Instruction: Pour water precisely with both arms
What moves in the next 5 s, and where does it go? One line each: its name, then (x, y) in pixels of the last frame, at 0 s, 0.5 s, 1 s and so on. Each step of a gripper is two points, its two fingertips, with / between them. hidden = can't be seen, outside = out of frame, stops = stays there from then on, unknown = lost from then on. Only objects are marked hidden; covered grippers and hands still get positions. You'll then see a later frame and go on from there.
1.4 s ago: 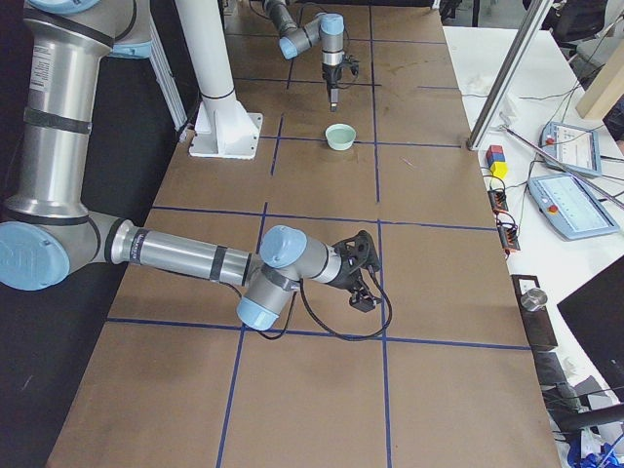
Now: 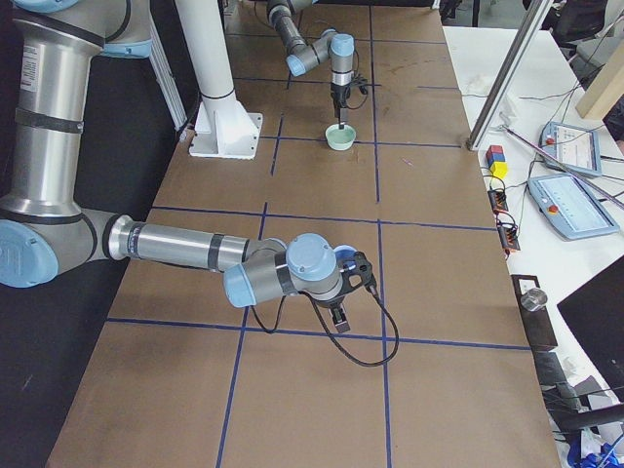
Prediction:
pale green bowl: (340, 137) (340, 137) (340, 137) (341, 136) (343, 133) (345, 131) (346, 111) (346, 89) (344, 76) (342, 64) (340, 54)
robot's left gripper: (339, 120)/(342, 130) (338, 121)/(342, 131) (338, 126)/(340, 132) (338, 129)/(339, 133) (339, 132)/(339, 132) (343, 127)/(343, 128) (347, 107)/(347, 107) (348, 86)/(348, 86) (346, 70)/(346, 70) (345, 55)/(345, 55) (344, 52)/(344, 52)
robot's right gripper: (332, 289)/(344, 322) (324, 283)/(335, 315) (320, 278)/(331, 311) (321, 277)/(332, 310) (320, 277)/(331, 310) (319, 278)/(329, 312) (323, 278)/(334, 311) (317, 286)/(328, 319) (311, 289)/(321, 322) stops

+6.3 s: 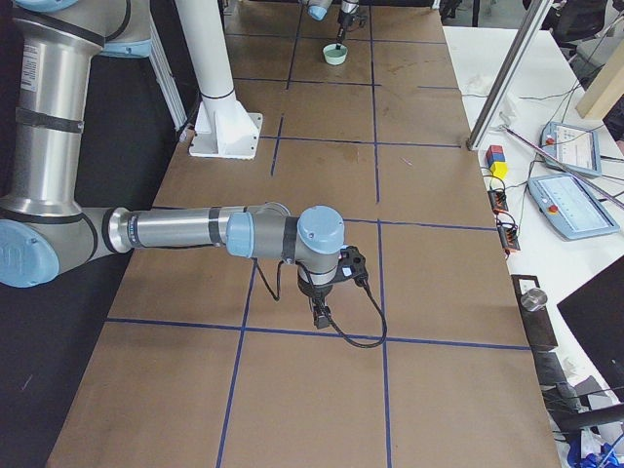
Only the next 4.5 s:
robot's left gripper: (339, 52)/(339, 52) (343, 47)/(341, 49) (355, 25)/(352, 31) outside/(359, 7) outside outside outside/(343, 1) outside/(340, 1) stops
robot's right gripper: (308, 289)/(319, 322) (309, 289)/(319, 322) (309, 290)/(320, 322) (310, 289)/(321, 321) (309, 291)/(319, 323) (308, 293)/(317, 326) (303, 297)/(312, 330) stops

